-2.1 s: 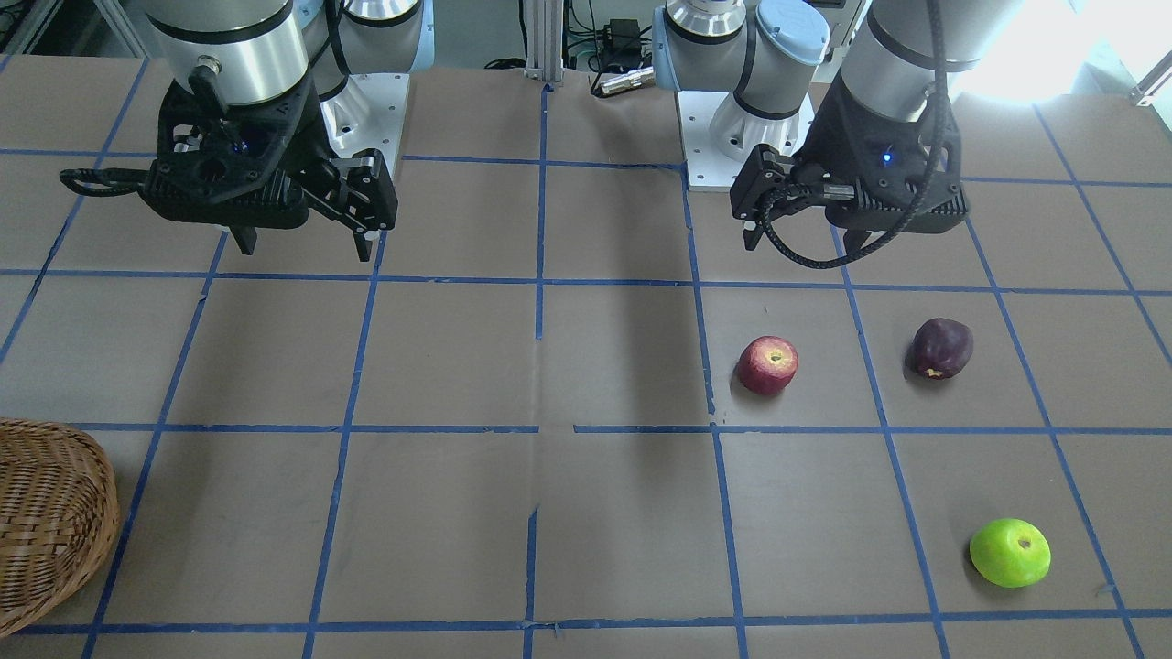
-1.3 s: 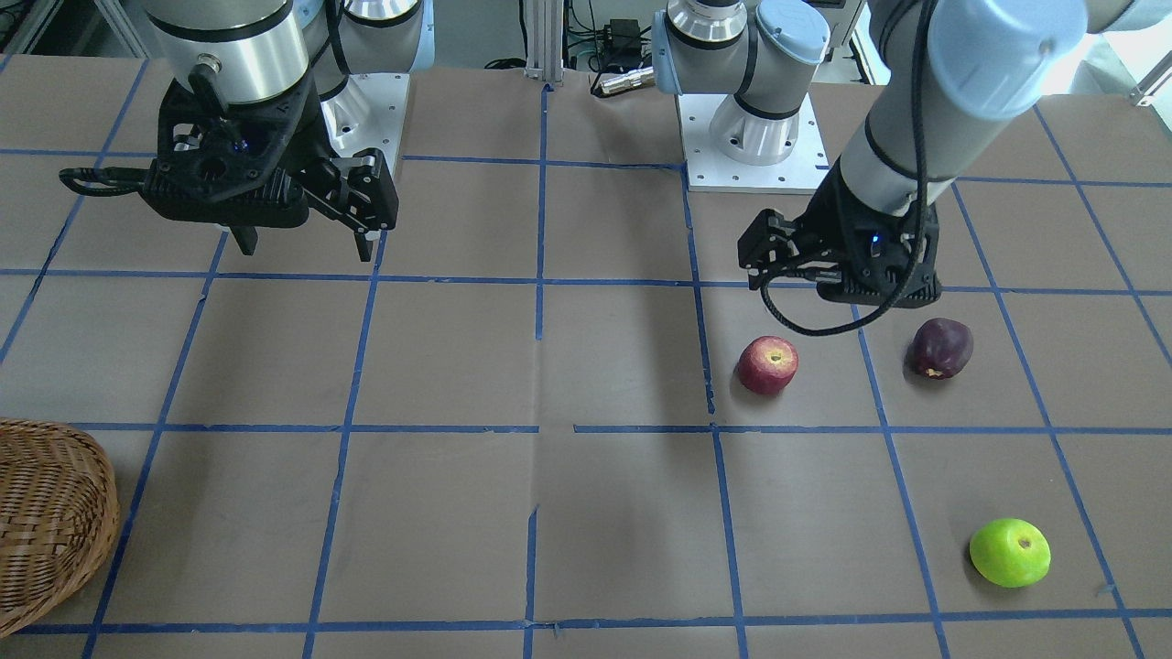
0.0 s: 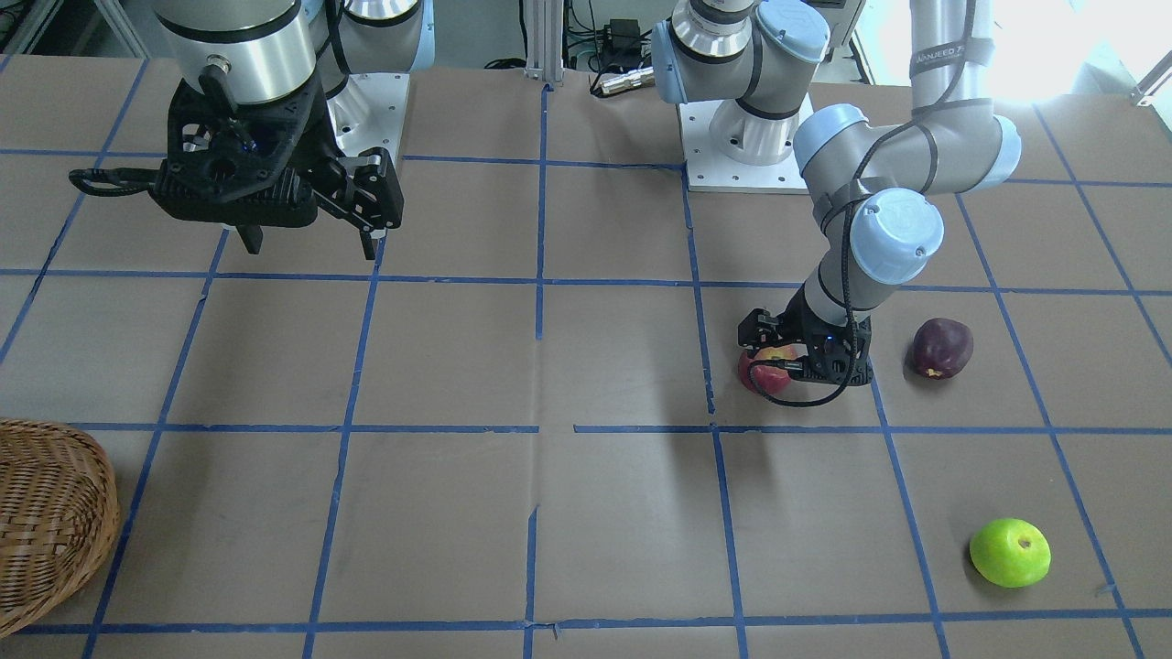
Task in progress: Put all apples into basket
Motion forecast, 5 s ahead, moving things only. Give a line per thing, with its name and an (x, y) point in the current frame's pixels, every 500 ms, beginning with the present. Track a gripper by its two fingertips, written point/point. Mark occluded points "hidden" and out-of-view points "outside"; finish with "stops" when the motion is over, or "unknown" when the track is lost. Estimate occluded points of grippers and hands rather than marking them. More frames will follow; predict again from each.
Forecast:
red apple: (767, 364) (773, 368) (775, 370) (764, 370) (706, 373) (630, 379) (523, 393) (516, 398) (513, 401) (513, 401) (499, 404)
robot's left gripper: (812, 358)/(751, 352) (808, 364)/(749, 360) (806, 364)/(747, 365) (805, 364)/(746, 364) (785, 366)/(736, 362) (645, 383)/(594, 368) (548, 392)/(498, 376) (566, 415)/(499, 400) (778, 422)/(709, 410) (966, 373)/(897, 355) (996, 342)/(936, 320)
robot's right gripper: (369, 251)/(263, 246) (369, 249)/(263, 244) (370, 248)/(264, 243) (369, 248)/(264, 243) (369, 248)/(263, 244) (369, 249)/(264, 244) (369, 249)/(264, 244) (369, 249)/(264, 245) (418, 302)/(318, 302) (536, 392)/(458, 395) (546, 406)/(479, 410)

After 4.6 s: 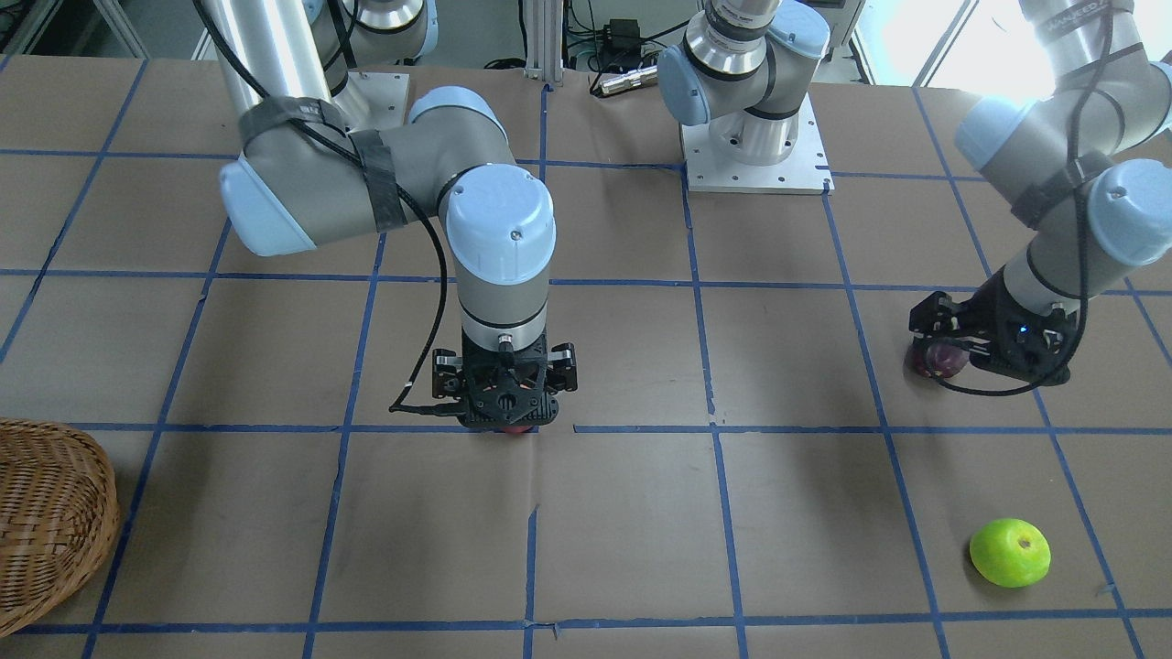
red apple: (513, 401) (496, 404) (479, 407) (409, 415) (166, 441) (89, 479) (12, 517) (4, 529) stops
dark purple apple: (941, 351) (945, 357) (948, 363) (924, 375) (803, 403) (682, 405) (561, 406) (543, 407) stops
robot's left gripper: (985, 362)/(916, 343) (990, 343)/(931, 321) (963, 362)/(915, 342) (961, 383)/(911, 365) (825, 406)/(771, 391) (652, 408)/(597, 400) (581, 408)/(530, 400) (583, 409)/(520, 402) (705, 439)/(633, 430) (920, 493)/(850, 471) (1020, 553)/(945, 523)
robot's right gripper: (543, 398)/(468, 402) (545, 407)/(479, 411) (537, 409)/(477, 413) (450, 421)/(392, 417) (194, 457)/(124, 453) (5, 512)/outside outside (34, 487)/outside (234, 428)/(148, 434) (494, 392)/(418, 386) (575, 392)/(508, 382)

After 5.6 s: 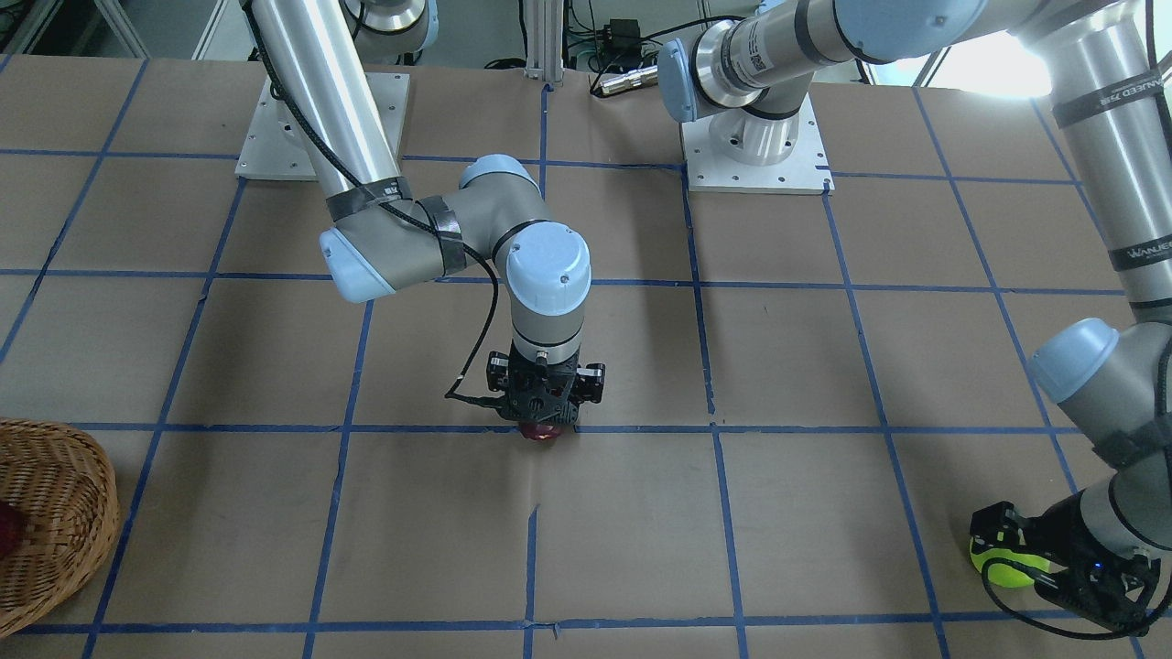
dark purple apple: (542, 410) (381, 439) (219, 469) (58, 498) (50, 504) (55, 507) stops
green apple: (1007, 555) (938, 545) (870, 536) (801, 526) (657, 493) (546, 464) (544, 461) (544, 460) (544, 459) (544, 459) (494, 463)
robot's left gripper: (1051, 581)/(976, 547) (1052, 567)/(980, 532) (1032, 547)/(971, 517) (859, 523)/(792, 503) (634, 483)/(569, 480) (576, 449)/(514, 449) (649, 457)/(577, 459) (801, 399)/(720, 390) (847, 314)/(757, 306) (856, 314)/(766, 307) (868, 321)/(777, 315)
robot's right gripper: (576, 404)/(517, 397) (563, 418)/(511, 411) (361, 446)/(299, 443) (110, 475)/(45, 486) (70, 489)/outside (85, 474)/outside (266, 426)/(185, 438) (494, 420)/(421, 412) (577, 428)/(510, 415) (579, 456)/(513, 448) (572, 457)/(513, 451)

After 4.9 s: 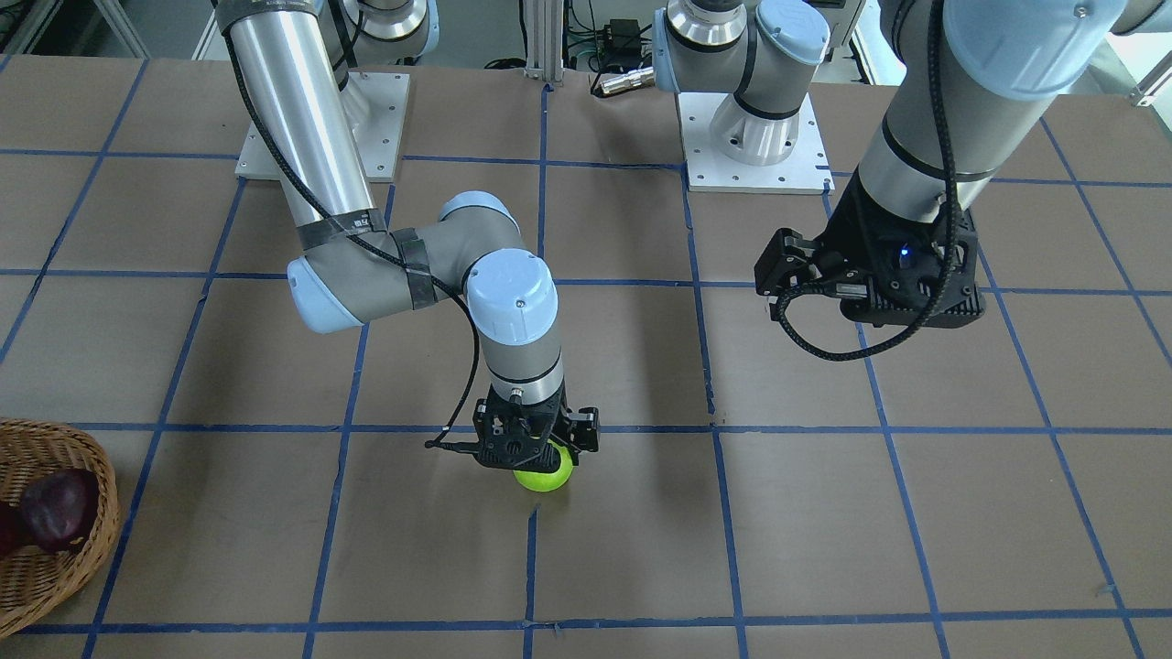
green apple: (544, 459) (346, 473) (148, 487) hidden hidden hidden hidden hidden hidden hidden hidden
robot's left gripper: (868, 320)/(776, 315) (868, 322)/(776, 317) (865, 324)/(775, 319) (868, 328)/(778, 323) (865, 328)/(775, 324) (862, 329)/(773, 324) (862, 328)/(773, 324) (852, 305)/(763, 302) (828, 273)/(741, 270) (835, 271)/(746, 266) (839, 273)/(749, 265)
robot's right gripper: (576, 456)/(515, 451) (484, 462)/(419, 457) (209, 477)/(139, 481) outside outside outside outside (204, 321)/(103, 326) (353, 268)/(260, 268) (370, 260)/(281, 263) (365, 271)/(270, 278)

